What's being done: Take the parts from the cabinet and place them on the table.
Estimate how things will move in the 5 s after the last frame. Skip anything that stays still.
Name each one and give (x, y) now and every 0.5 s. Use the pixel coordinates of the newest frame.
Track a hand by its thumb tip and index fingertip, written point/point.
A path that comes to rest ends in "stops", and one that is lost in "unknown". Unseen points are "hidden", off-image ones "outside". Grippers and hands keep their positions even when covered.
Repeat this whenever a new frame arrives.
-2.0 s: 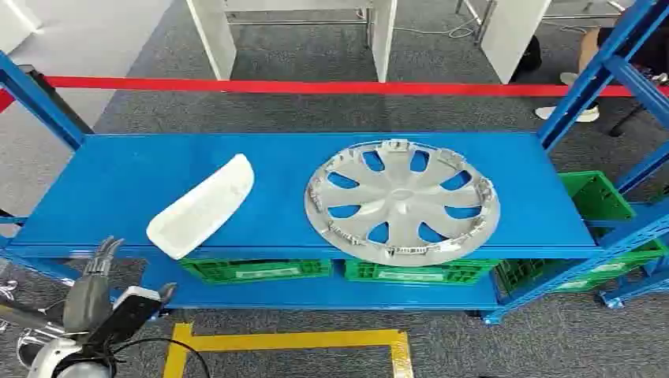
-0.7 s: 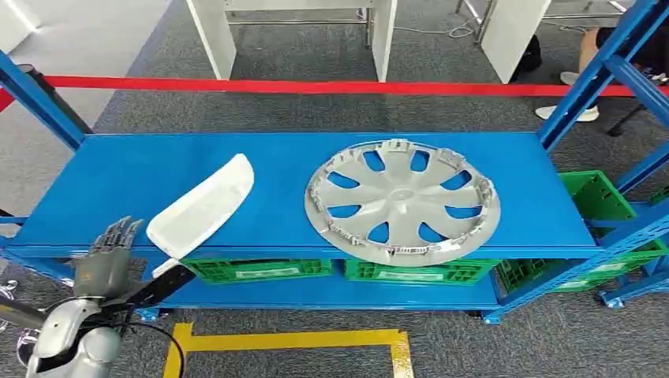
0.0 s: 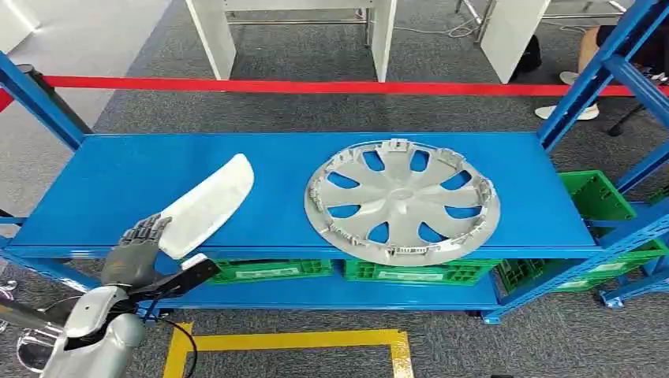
white plastic mirror cover: (203, 207) (203, 207) (203, 205) (193, 203) (158, 192) (106, 176) (54, 159) (52, 155) (59, 163) (42, 179) (27, 189)
left robot hand: (178, 265)/(171, 217) (188, 257)/(183, 215) (195, 250)/(202, 215) (202, 244)/(205, 229) (184, 230)/(183, 222) (148, 211)/(142, 200) (113, 192)/(101, 179) (112, 189)/(99, 175) (119, 196)/(108, 183) (98, 211)/(88, 198) (81, 221)/(71, 209)

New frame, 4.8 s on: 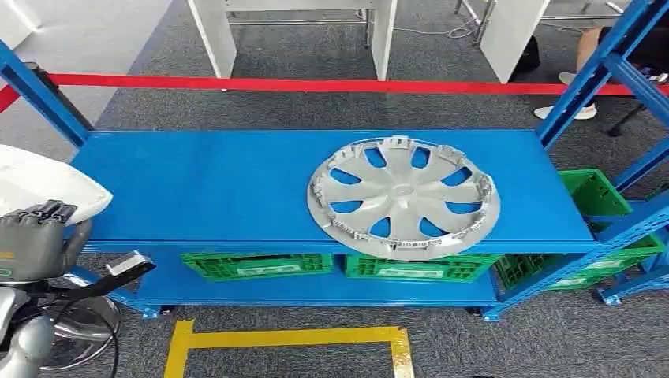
white plastic mirror cover: (31, 188) (21, 191) (10, 194) (5, 195) (4, 192) (2, 190) stops
left robot hand: (86, 219)/(76, 207) (73, 224)/(64, 212) (60, 226)/(50, 214) (53, 228)/(42, 215) (52, 226)/(40, 214) (44, 223)/(30, 213) (39, 223)/(24, 212) stops

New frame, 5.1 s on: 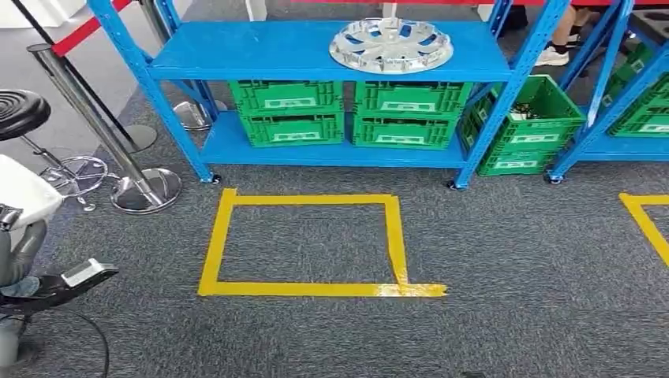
left robot hand: (39, 220)/(23, 210) (27, 219)/(10, 208) (24, 218)/(7, 208) (27, 218)/(10, 208) (29, 218)/(13, 208) (32, 218)/(16, 208) (35, 217)/(19, 205) stops

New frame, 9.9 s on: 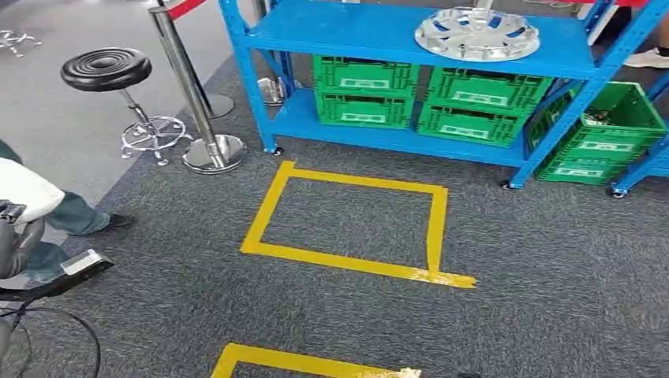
white plastic mirror cover: (0, 187) (0, 184) (0, 180) (0, 176) (0, 172) (0, 172) stops
left robot hand: (40, 218)/(25, 207) (37, 215)/(22, 203) (34, 212)/(19, 200) (33, 208)/(18, 195) (37, 203)/(21, 191) (39, 203)/(24, 191) (39, 205)/(24, 193) (42, 206)/(27, 192) (38, 207)/(24, 192) (46, 204)/(33, 190) (46, 206)/(35, 192)
person's hand: outside outside outside (109, 121)/(100, 118) (183, 104)/(175, 101) (259, 94)/(251, 90) (330, 93)/(325, 89) (405, 98)/(400, 93) (470, 108)/(466, 102) (558, 126)/(555, 120) (633, 155)/(633, 146)

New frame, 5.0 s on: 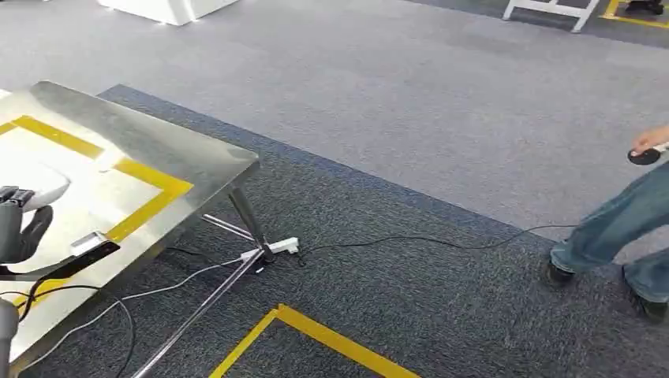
white plastic mirror cover: (0, 178) (3, 179) (4, 181) (4, 183) (3, 183) (4, 183) (4, 182) (3, 181) (21, 175) (51, 162) (69, 140)
left robot hand: (46, 206)/(35, 192) (52, 206)/(41, 191) (53, 208)/(42, 193) (54, 210)/(43, 196) (53, 210)/(41, 195) (54, 210)/(42, 194) (54, 209)/(43, 193) (52, 208)/(43, 192) (71, 204)/(64, 190) (100, 199)/(96, 187) (120, 180)/(120, 167)

